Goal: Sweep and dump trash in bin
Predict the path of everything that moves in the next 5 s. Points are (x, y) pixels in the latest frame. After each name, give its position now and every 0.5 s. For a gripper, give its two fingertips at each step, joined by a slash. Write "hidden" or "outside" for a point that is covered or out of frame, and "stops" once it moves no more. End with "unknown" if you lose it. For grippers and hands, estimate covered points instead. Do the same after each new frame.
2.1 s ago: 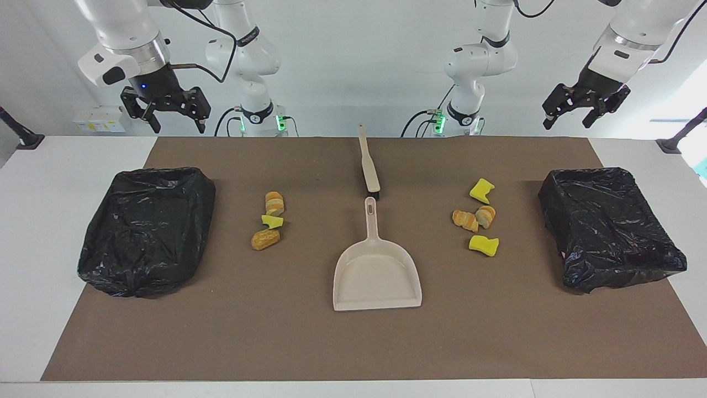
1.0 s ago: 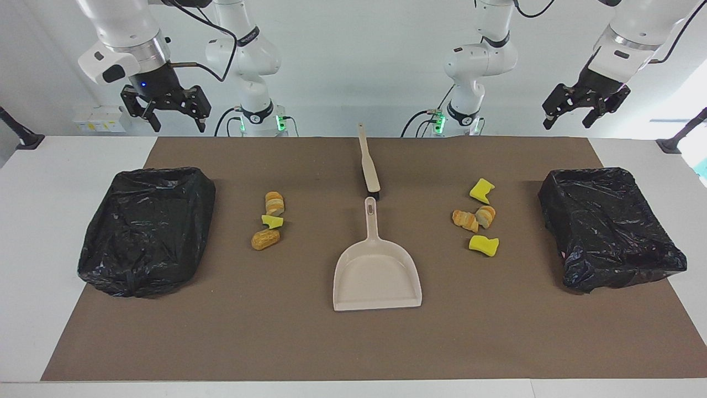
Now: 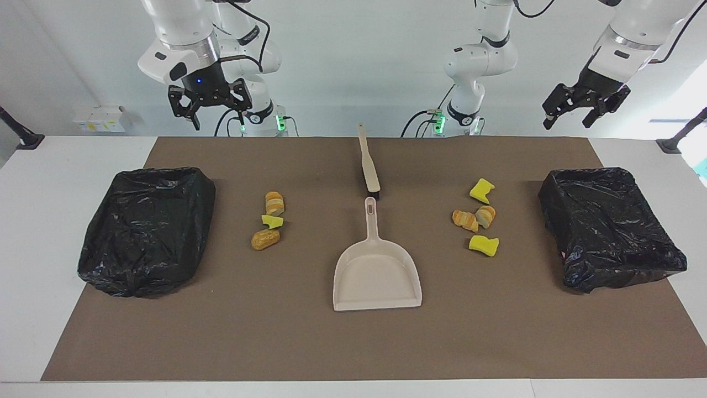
beige dustpan: (377, 269) (377, 269) (377, 269) (377, 269) (377, 269) (377, 269) (377, 268) (378, 267) (354, 261) (329, 255) (313, 235)
robot's left gripper: (550, 126)/(586, 124) (550, 126)/(586, 124) (550, 126)/(586, 124) (550, 126)/(586, 124) (549, 126)/(585, 124) (543, 128)/(579, 127) (535, 132)/(570, 130) (514, 135)/(550, 136) (454, 131)/(487, 134) (386, 140)/(416, 142) (357, 157)/(383, 157)
robot's right gripper: (200, 127)/(241, 123) (215, 139)/(254, 131) (259, 173)/(295, 163) (310, 202)/(344, 193) (350, 221)/(382, 216) (356, 224)/(386, 220) (358, 220)/(372, 219) (360, 218)/(371, 217) (331, 214)/(342, 211) (283, 212)/(293, 206) (258, 209)/(264, 200)

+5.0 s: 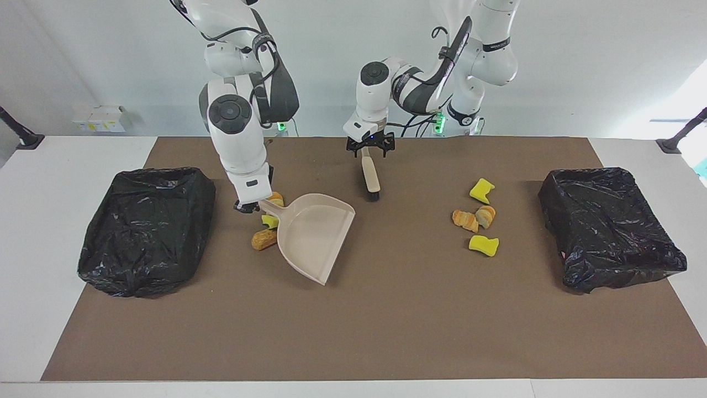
beige dustpan: (312, 233) (306, 218) (305, 217) (305, 217) (311, 216) (334, 212) (346, 212) (352, 213) (360, 213) (367, 213) (367, 213)
beige hand brush with black bristles: (369, 166) (369, 166) (369, 166) (370, 167) (390, 172) (451, 195) (503, 197) (500, 203) (457, 205) (413, 202) (405, 194)
yellow sponge piece: (482, 190) (482, 190) (482, 190) (482, 190) (482, 190) (482, 190) (482, 190) (479, 192) (454, 196) (421, 200) (402, 196)
yellow sponge piece: (484, 245) (484, 245) (484, 245) (484, 245) (484, 245) (484, 245) (484, 245) (484, 245) (465, 251) (443, 258) (443, 258)
toy croissant: (465, 220) (465, 220) (465, 220) (465, 220) (465, 220) (465, 220) (465, 220) (459, 222) (426, 218) (385, 209) (368, 199)
toy croissant: (485, 217) (485, 217) (485, 217) (485, 217) (485, 217) (485, 217) (485, 217) (479, 219) (444, 220) (400, 219) (381, 214)
robot's left gripper: (356, 156)/(382, 156) (352, 145)/(378, 144) (356, 149)/(375, 149) (363, 150)/(370, 150) (379, 149)/(387, 149) (436, 173)/(444, 171) (493, 176)/(501, 174) (490, 181)/(497, 179) (446, 192)/(453, 191) (405, 182)/(412, 182) (394, 176)/(401, 176)
robot's right gripper: (256, 209)/(262, 200) (254, 206)/(257, 196) (254, 205)/(257, 195) (254, 204)/(257, 195) (259, 206)/(262, 196) (286, 206)/(287, 197) (302, 210)/(302, 201) (303, 210)/(303, 201) (313, 209)/(314, 201) (320, 211)/(321, 202) (320, 211)/(321, 202)

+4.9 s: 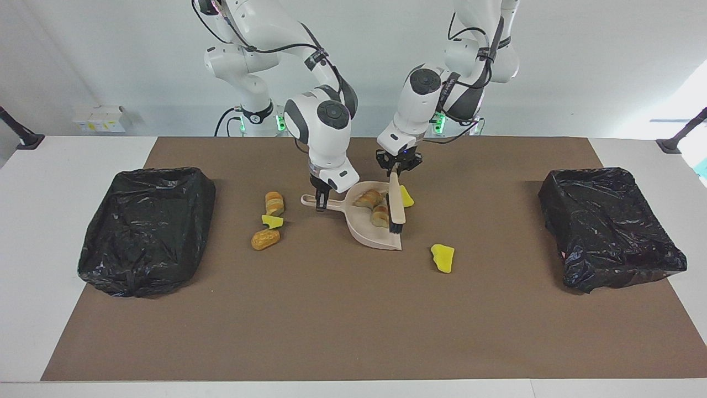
beige hand brush with black bristles: (395, 197) (442, 185) (413, 168) (392, 176) (423, 194) (471, 232) (465, 242) (440, 230) (410, 207) (393, 201) (393, 201)
yellow sponge piece: (402, 196) (400, 196) (400, 196) (379, 200) (393, 206) (392, 207) (392, 207) (392, 207) (383, 200) (374, 199) (373, 199)
yellow sponge piece: (443, 258) (443, 258) (443, 258) (443, 258) (443, 258) (443, 258) (443, 258) (423, 242) (395, 218) (379, 213) (377, 215)
toy croissant: (368, 199) (368, 199) (368, 199) (362, 200) (360, 201) (360, 201) (360, 201) (360, 201) (358, 202) stops
toy croissant: (381, 214) (380, 214) (380, 214) (377, 220) (376, 222) (376, 222) (376, 222) (376, 222) (369, 221) (359, 223) (357, 223)
robot's left gripper: (389, 176)/(397, 176) (428, 161)/(436, 160) (405, 147)/(411, 146) (383, 156)/(390, 156) (414, 169)/(422, 169) (459, 205)/(467, 205) (461, 220)/(469, 220) (440, 210)/(448, 211) (403, 181)/(410, 182) (385, 178)/(392, 179) (385, 179)/(392, 179)

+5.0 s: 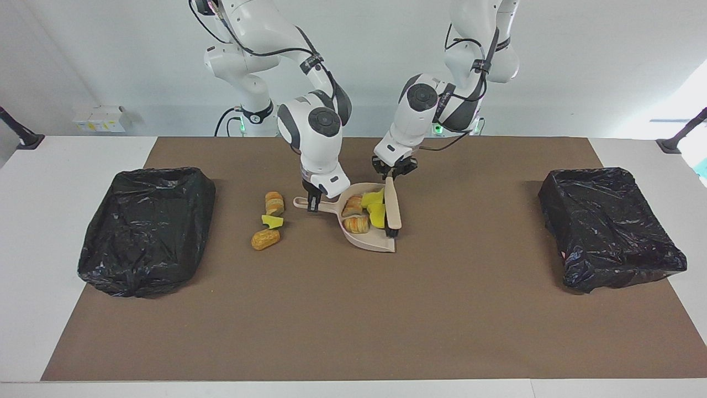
beige dustpan: (360, 216) (359, 217) (359, 217) (309, 210) (250, 207) (179, 203) (129, 199) (113, 197) (110, 196) (131, 192) (154, 207)
beige hand brush with black bristles: (392, 201) (401, 202) (401, 202) (387, 183) (375, 177) stops
yellow sponge piece: (373, 199) (374, 200) (374, 200) (328, 193) (273, 191) (206, 186) (160, 186) (159, 190) (172, 196) (167, 194) (166, 193)
yellow sponge piece: (377, 214) (379, 219) (379, 219) (331, 214) (270, 213) (197, 209) (147, 207) (151, 211) (173, 219) (174, 218) hidden
toy croissant: (353, 206) (352, 206) (352, 206) (303, 199) (246, 195) (177, 188) (128, 184) (132, 189) (156, 201) hidden hidden
toy croissant: (357, 223) (356, 224) (356, 224) (305, 220) (244, 218) (171, 212) (120, 207) (125, 214) (150, 230) (149, 232) hidden
robot's left gripper: (384, 179)/(392, 179) (393, 179)/(401, 179) (418, 167)/(426, 167) (389, 145)/(397, 145) (365, 159)/(372, 158) (361, 161)/(368, 161) (362, 162)/(369, 162) (368, 170)/(391, 167) (405, 173)/(434, 169) (457, 181)/(485, 177) (501, 169)/(532, 169)
robot's right gripper: (312, 213)/(314, 204) (311, 213)/(313, 205) (302, 217)/(304, 208) (260, 209)/(262, 199) (187, 201)/(191, 190) (113, 186)/(120, 176) (48, 173)/(56, 163) (44, 168)/(51, 158) (27, 162)/(34, 154) (41, 158)/(48, 149) (104, 166)/(116, 161)

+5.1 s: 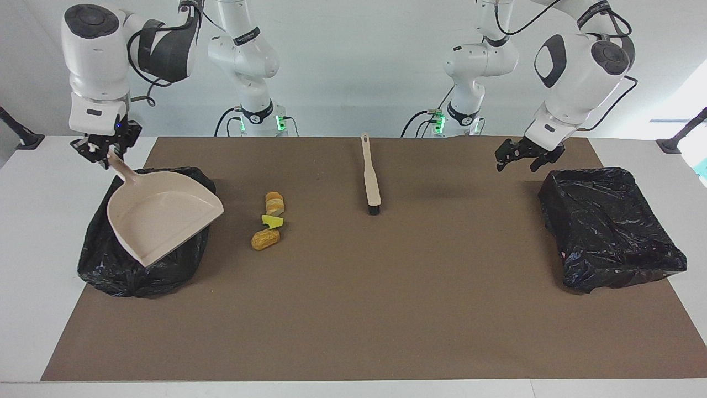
beige dustpan: (159, 212) (189, 230) (268, 246) (325, 258) (361, 273) (369, 278) stops
robot's left gripper: (507, 167)/(538, 167) (524, 138)/(557, 139) (525, 127)/(561, 127) (519, 124)/(556, 124) (527, 132)/(564, 131) (532, 137)/(568, 136) stops
robot's right gripper: (124, 169)/(137, 164) (202, 183)/(214, 181) (273, 195)/(284, 193) (316, 205)/(327, 203) (351, 220)/(361, 219) (358, 225)/(369, 224) (356, 224)/(379, 223) (350, 203)/(382, 200) (351, 167)/(381, 166) (350, 149)/(377, 147) (351, 150)/(373, 148)

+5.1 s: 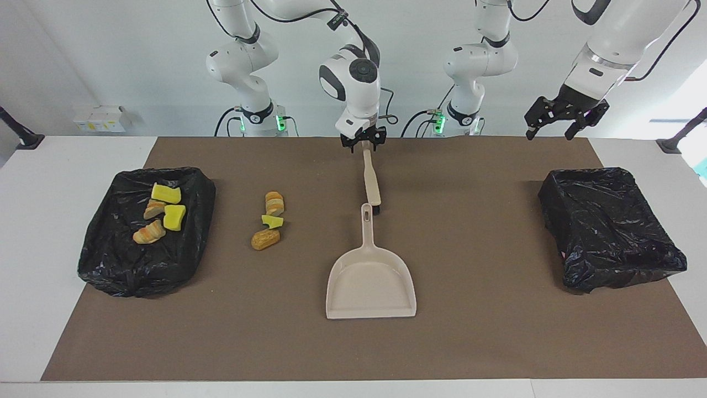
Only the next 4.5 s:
beige hand brush with black bristles: (371, 179) (371, 178) (366, 175) (351, 171) (314, 168) (283, 183) (251, 200) (247, 207) stops
robot's left gripper: (532, 137)/(568, 136) (532, 137)/(568, 136) (531, 137)/(567, 136) (530, 142)/(567, 142) (467, 164)/(505, 170) (405, 188)/(439, 194) (362, 208)/(394, 212) (351, 213)/(381, 217) (355, 220)/(375, 223) (367, 224)/(378, 226)
robot's right gripper: (353, 152)/(374, 150) (363, 155)/(377, 153) (364, 154)/(374, 153) (349, 141)/(357, 142) (317, 139)/(325, 141) (278, 163)/(285, 166) (255, 173)/(263, 175) stops

